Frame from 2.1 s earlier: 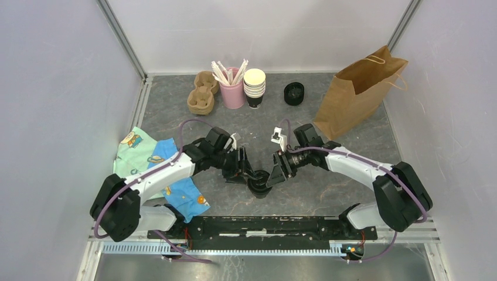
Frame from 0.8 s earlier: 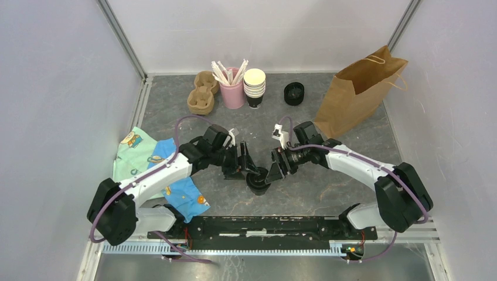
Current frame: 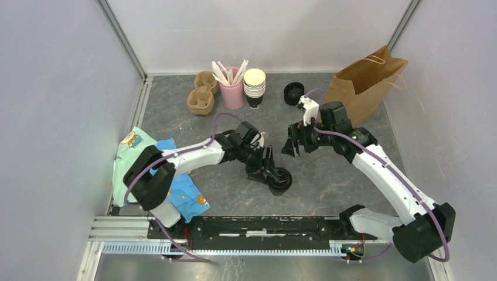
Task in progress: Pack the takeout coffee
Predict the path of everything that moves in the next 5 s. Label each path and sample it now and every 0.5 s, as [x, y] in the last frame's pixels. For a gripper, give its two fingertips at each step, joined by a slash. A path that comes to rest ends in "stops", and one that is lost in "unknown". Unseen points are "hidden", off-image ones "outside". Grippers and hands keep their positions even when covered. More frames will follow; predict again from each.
black lidded coffee cup: [280, 181] [289, 183] [295, 184] stops
black paper cup with white rim: [254, 83] [254, 83] [254, 83] [254, 83] [254, 83] [254, 83] [254, 83] [254, 84] [252, 78] [253, 65] [272, 88]
robot's left gripper: [267, 183]/[279, 179] [281, 185]/[295, 183] [264, 151]/[282, 152] [220, 125]/[242, 128] [201, 119]/[224, 124] [200, 119]/[223, 123] [200, 121]/[223, 125] [200, 121]/[222, 124] [201, 121]/[223, 125] [202, 121]/[224, 125] [212, 114]/[233, 115]
robot's right gripper: [282, 151]/[297, 143] [292, 142]/[310, 135] [288, 127]/[307, 121] [262, 89]/[276, 90] [262, 71]/[272, 74] [264, 74]/[268, 75] [264, 75]/[267, 76] [265, 76]/[265, 76] [265, 69]/[265, 69] [265, 59]/[265, 59] [283, 82]/[283, 82]

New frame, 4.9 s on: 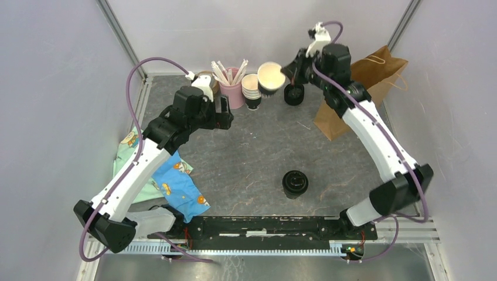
black paper cup with white rim: [270, 79] [282, 158] stops
black plastic lid: [294, 92] [294, 92] [294, 92] [294, 92] [294, 92] [294, 92] [294, 94] [293, 95] [286, 96] [276, 102] [273, 129]
robot's left gripper: [210, 115]/[232, 116] [224, 123]/[243, 120] [228, 123]/[247, 119] [227, 124]/[246, 121] [220, 127]/[240, 128] [217, 128]/[237, 132] [217, 130]/[238, 133] [217, 129]/[238, 132] [220, 123]/[241, 126] [234, 116]/[252, 112] [254, 115]/[264, 108]
robot's right gripper: [282, 70]/[282, 70] [288, 146]/[288, 146] [287, 148]/[290, 146] [291, 118]/[302, 114] [288, 86]/[303, 84] [297, 91]/[310, 89] [303, 91]/[309, 90] [305, 90]/[305, 90] [304, 81]/[305, 81] [284, 101]/[284, 101] [279, 131]/[279, 131]

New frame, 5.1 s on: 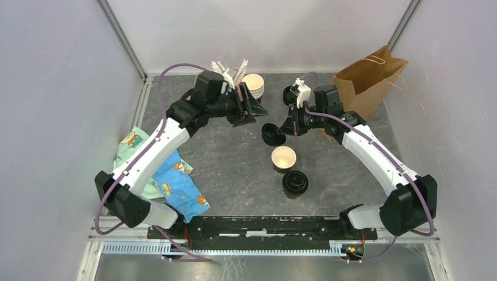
black plastic lid: [273, 134] [273, 131] [274, 130] [270, 123] [261, 110] [256, 101] [255, 95] [254, 95] [254, 95] [255, 99] [276, 128]
robot's left gripper: [256, 119]/[267, 113] [258, 129]/[267, 127] [259, 130]/[264, 130] [263, 131]/[264, 131] [256, 128]/[256, 128] [261, 100]/[261, 100] [262, 101]/[262, 101] [263, 102]/[263, 102] [263, 101]/[263, 101] [262, 109]/[261, 104] [240, 134]/[245, 124]
robot's right gripper: [278, 131]/[279, 131] [279, 127]/[279, 126] [281, 124]/[282, 123] [282, 122]/[283, 121] [279, 112]/[298, 100] [270, 112]/[276, 104] [267, 105]/[268, 97] [258, 102]/[259, 96] [256, 101]/[258, 95] [255, 103]/[259, 98] [276, 129]/[289, 121]

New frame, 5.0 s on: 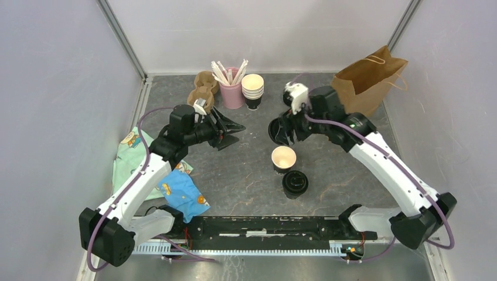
black paper cup with white rim: [283, 160] [283, 160] [283, 160] [283, 160] [284, 160] [282, 161] [279, 162] [276, 163] stops
black plastic lid: [278, 130] [282, 151] [284, 155] [284, 156] [285, 156] [283, 157] [279, 158] [276, 159] stops
robot's left gripper: [239, 138]/[244, 128] [238, 145]/[245, 134] [239, 147]/[247, 136] [239, 147]/[247, 136] [253, 150]/[263, 140] [270, 159]/[279, 153] [270, 163]/[278, 159] [261, 167]/[271, 162] [261, 151]/[273, 144] [264, 159]/[270, 156] [259, 166]/[270, 161]
robot's right gripper: [277, 137]/[290, 127] [279, 157]/[291, 144] [280, 162]/[292, 149] [280, 164]/[292, 151] [281, 150]/[297, 136] [293, 156]/[302, 156] [292, 158]/[297, 158] [284, 158]/[288, 157] [284, 156]/[292, 155] [282, 159]/[286, 159] [279, 147]/[288, 146]

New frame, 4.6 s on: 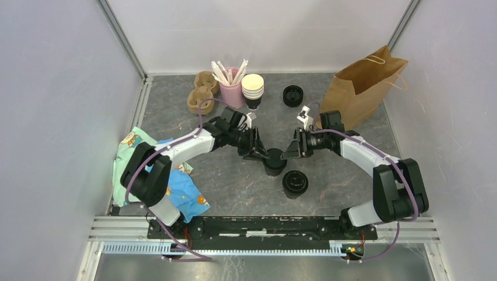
black paper cup with white rim: [274, 163] [273, 163] [273, 163] [272, 163] [272, 163] [272, 163] [272, 163] [270, 153] [272, 148] [276, 144] [289, 146]
black plastic lid: [274, 159] [273, 159] [273, 159] [272, 159] [272, 158] [272, 158] [272, 158] [272, 154] [273, 151] [276, 147] [289, 149]
robot's left gripper: [263, 160]/[269, 158] [260, 164]/[271, 159] [259, 165]/[267, 161] [255, 164]/[267, 157] [258, 161]/[264, 157] [258, 163]/[262, 160] [257, 167]/[261, 164] [257, 156]/[268, 150] [257, 153]/[269, 148] [252, 144]/[265, 139] [244, 148]/[257, 144]
robot's right gripper: [281, 157]/[286, 157] [280, 147]/[289, 147] [280, 157]/[287, 158] [281, 157]/[286, 158] [279, 157]/[285, 158] [279, 157]/[284, 158] [280, 160]/[285, 161] [277, 158]/[284, 157] [279, 159]/[289, 157] [273, 146]/[285, 135] [271, 146]/[279, 135]

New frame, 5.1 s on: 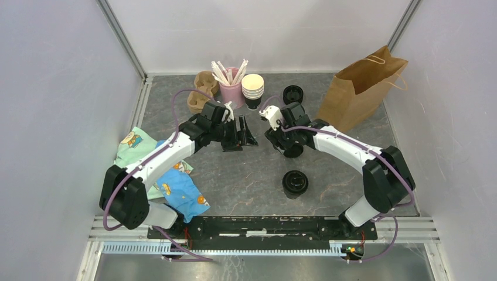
black paper cup with white rim: [292, 147] [300, 148] [305, 150] [297, 152] [288, 154] [291, 151] [295, 149] [291, 148] [289, 150] [280, 137] [261, 115]
black plastic lid: [293, 150] [300, 151] [305, 153] [296, 155] [286, 157] [290, 155] [295, 153] [291, 151] [289, 153] [274, 140] [245, 118]
robot's left gripper: [243, 149]/[257, 144] [242, 154]/[256, 150] [241, 152]/[255, 148] [241, 153]/[254, 149] [241, 154]/[254, 150] [240, 153]/[253, 149] [239, 153]/[251, 148] [241, 155]/[254, 149] [244, 150]/[256, 144] [240, 147]/[253, 141] [232, 122]/[243, 116]
robot's right gripper: [275, 147]/[283, 137] [286, 148]/[299, 134] [298, 152]/[311, 140] [288, 151]/[300, 147] [287, 154]/[294, 150] [290, 153]/[290, 153] [284, 146]/[284, 146] [287, 139]/[304, 131] [284, 148]/[302, 137] [282, 141]/[294, 137] [267, 113]/[270, 116]

